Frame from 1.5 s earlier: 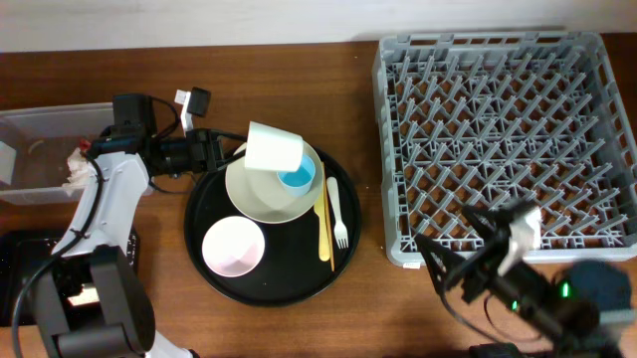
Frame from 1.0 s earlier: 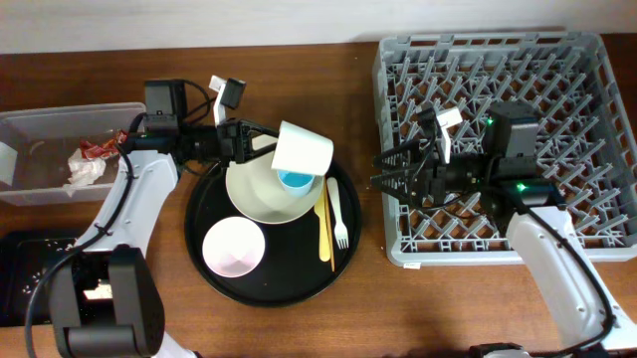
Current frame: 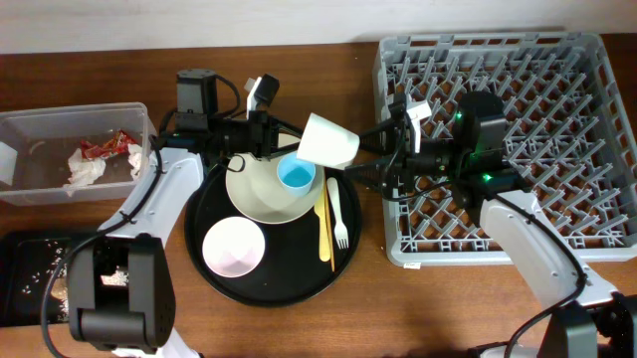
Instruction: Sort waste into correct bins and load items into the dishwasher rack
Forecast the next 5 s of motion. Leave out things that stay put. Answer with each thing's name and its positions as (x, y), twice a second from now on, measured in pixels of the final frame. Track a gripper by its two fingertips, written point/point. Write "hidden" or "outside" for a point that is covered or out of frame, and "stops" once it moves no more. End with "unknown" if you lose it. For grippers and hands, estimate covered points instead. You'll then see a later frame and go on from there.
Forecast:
white cup: (327, 142) (345, 131) (363, 120) (380, 109) (462, 74) (543, 39) (539, 48) (471, 151) (451, 178) (434, 166) (435, 171)
robot's left gripper: (313, 139)/(313, 139) (313, 139)/(313, 139) (313, 139)/(313, 139) (251, 123)/(252, 118) (237, 153)/(245, 145) (233, 157)/(245, 145) (224, 164)/(249, 141) stops
robot's right gripper: (347, 171)/(351, 142) (336, 171)/(339, 144) (341, 160)/(343, 144) (395, 129)/(398, 119) (518, 95)/(517, 89) (575, 63)/(565, 57) (482, 94)/(498, 103) (437, 168)/(463, 170) (448, 176)/(473, 178) (427, 170)/(450, 171) (438, 185)/(463, 184)

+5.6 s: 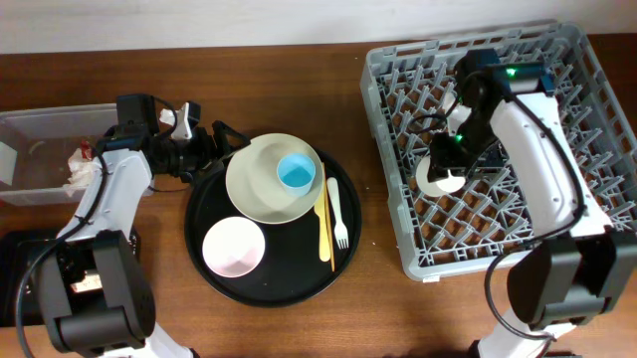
white cup: (439, 175) (432, 178) (428, 185) stops
blue cup: (296, 174) (296, 174) (296, 174) (295, 174) (293, 175) (289, 166) (290, 140) (314, 138) (332, 127) stops
robot's left gripper: (223, 164)/(248, 141) (223, 164)/(248, 141) (223, 164)/(248, 141) (223, 164)/(248, 141) (252, 169)/(272, 160) (275, 176)/(277, 176) (252, 122)/(252, 122) (293, 139)/(293, 139) (320, 117)/(320, 117) (320, 118)/(320, 118) (309, 111)/(308, 113)
robot's right gripper: (434, 179)/(458, 179) (426, 182)/(450, 181) (417, 185)/(455, 183) (414, 171)/(464, 171) (414, 171)/(464, 171) (414, 171)/(464, 171) (414, 171)/(464, 171) (359, 146)/(374, 138) (354, 143)/(359, 127) (347, 140)/(348, 125) (347, 142)/(349, 131)

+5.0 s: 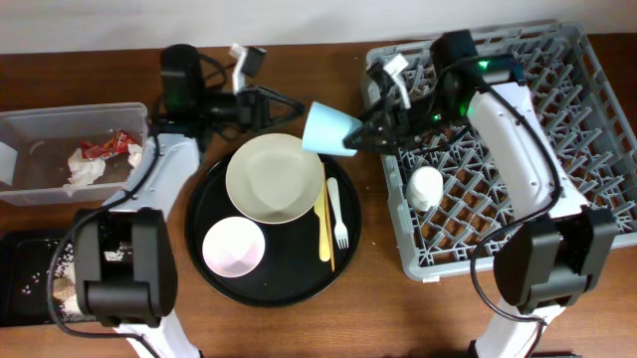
blue cup: (330, 130) (513, 164) (495, 193) (492, 194) (487, 200) stops
robot's left gripper: (309, 111)/(308, 113) (229, 146)/(236, 139) (194, 122)/(246, 111) stops
robot's right gripper: (347, 142)/(349, 131) (508, 167)/(535, 176) (488, 193)/(515, 201) (484, 192)/(510, 198) (478, 200)/(503, 204) (474, 177)/(519, 185) (531, 164)/(562, 182) (398, 214)/(406, 213) (400, 224)/(416, 223) (395, 225)/(412, 223) (391, 222)/(408, 221)

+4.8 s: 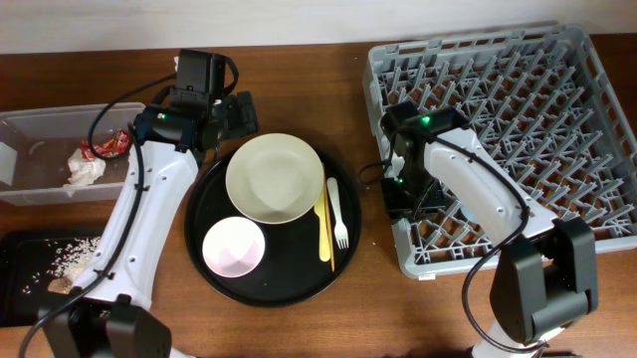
robot's left gripper: (193, 122)/(244, 111) (193, 122)/(244, 111) (193, 123)/(244, 111) (193, 122)/(244, 111) (193, 115)/(245, 103) (199, 137)/(246, 127) (166, 145)/(217, 130) (137, 152)/(186, 130) stops
robot's right gripper: (393, 223)/(410, 222) (388, 220)/(405, 220) (400, 196)/(422, 196) (425, 177)/(478, 183) (439, 170)/(496, 172) (527, 170)/(602, 190) (422, 150)/(462, 153) (297, 147)/(321, 137) (306, 160)/(326, 151) (310, 165)/(317, 162) (350, 95)/(350, 95)

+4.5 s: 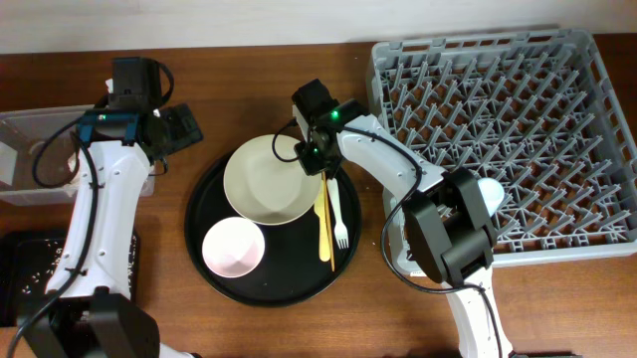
white cup: hidden hidden (419, 184) (419, 184) (421, 188) (430, 203) (430, 203) (422, 192) (415, 184) stops
cream plate: (272, 179) hidden hidden (581, 58) (545, 70) (487, 86) (487, 86) (498, 87) (508, 87) stops
robot's right gripper: (310, 165)/(317, 162) (350, 95)/(350, 95) outside (616, 39)/(617, 39) (545, 45)/(546, 44) (469, 38)/(514, 8) (374, 178)/(398, 168) (384, 140)/(385, 140) (358, 103)/(396, 100) (245, 250)/(270, 227) (243, 240)/(251, 233)

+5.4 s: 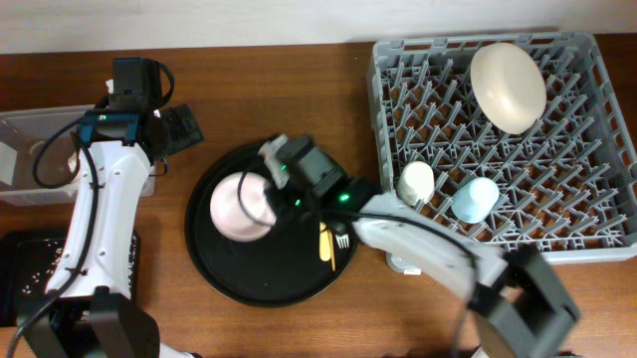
pink bowl: (243, 206) (498, 82) (462, 95) (426, 109) (412, 114) stops
white plastic fork: (337, 213) (337, 213) (337, 213) (337, 213) (337, 213) (337, 213) (337, 213) (337, 213) (337, 207) (444, 157) (453, 148)
robot's right gripper: (266, 187)/(266, 187) (509, 75)/(509, 75) (465, 87)/(466, 87) (438, 62)/(469, 44) (631, 16)/outside (372, 159)/(426, 148) (312, 218)/(336, 213) (329, 211)/(339, 208) (335, 213)/(338, 212) (466, 147)/(468, 147) (441, 141)/(470, 137)

